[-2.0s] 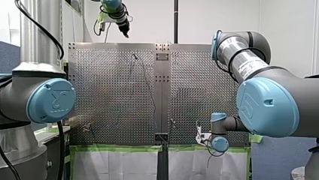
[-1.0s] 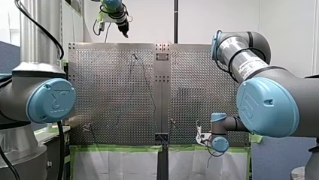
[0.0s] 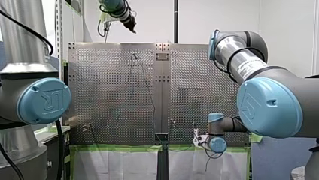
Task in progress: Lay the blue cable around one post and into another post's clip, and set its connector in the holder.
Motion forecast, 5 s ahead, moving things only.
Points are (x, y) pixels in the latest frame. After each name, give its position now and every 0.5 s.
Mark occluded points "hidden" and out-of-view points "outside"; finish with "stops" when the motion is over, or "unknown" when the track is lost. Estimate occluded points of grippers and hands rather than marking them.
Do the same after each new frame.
robot's left gripper: (134, 27) (141, 46) (148, 66) (153, 88) (154, 109) (147, 129) (146, 129) (153, 130) (165, 130) (170, 127) (172, 128)
robot's right gripper: (209, 139) (207, 140) (205, 132) (205, 124) (202, 122) (199, 113) (197, 110) (194, 110) stops

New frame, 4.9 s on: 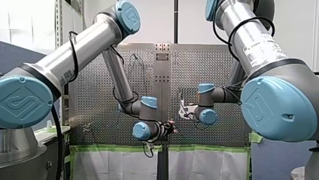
robot's left gripper: (173, 128) (172, 123) (169, 126) (164, 127) (165, 130) (167, 132) (165, 127) (163, 124) (163, 121) (160, 122) (160, 125)
robot's right gripper: (193, 108) (193, 107) (192, 107) (195, 110) (205, 121) (212, 118) (211, 119) (211, 121) (211, 124) stops

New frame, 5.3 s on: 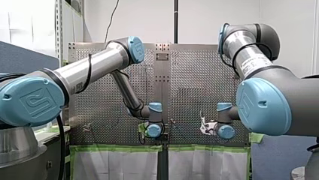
robot's left gripper: (161, 122) (160, 122) (161, 123) (160, 125) (165, 129) (165, 123) (165, 124) (169, 120) (170, 120) (175, 117) (175, 117)

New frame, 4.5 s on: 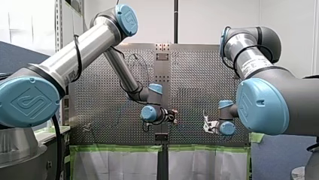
robot's left gripper: (175, 117) (175, 117) (174, 118) (174, 118) (168, 120) (167, 121) (159, 115) (152, 103) (146, 93) (137, 83) (130, 69)

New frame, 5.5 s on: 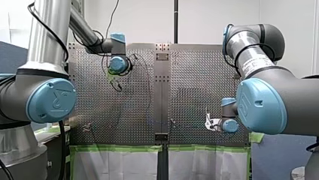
blue cable: (150, 95) (150, 95) (150, 95) (150, 95) (150, 95) (150, 95) (152, 95) (156, 95) (158, 96) stops
robot's left gripper: (130, 66) (127, 73) (129, 68) (130, 73) (125, 73) stops
robot's right gripper: (218, 124) (218, 124) (218, 124) (218, 125) (218, 122) (218, 114) (217, 97) (222, 81) (226, 68) (233, 59) (235, 73)

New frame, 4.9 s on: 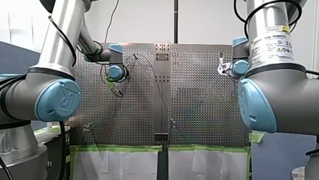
robot's right gripper: (236, 70) (235, 74) (236, 78) (235, 77) (239, 76) stops

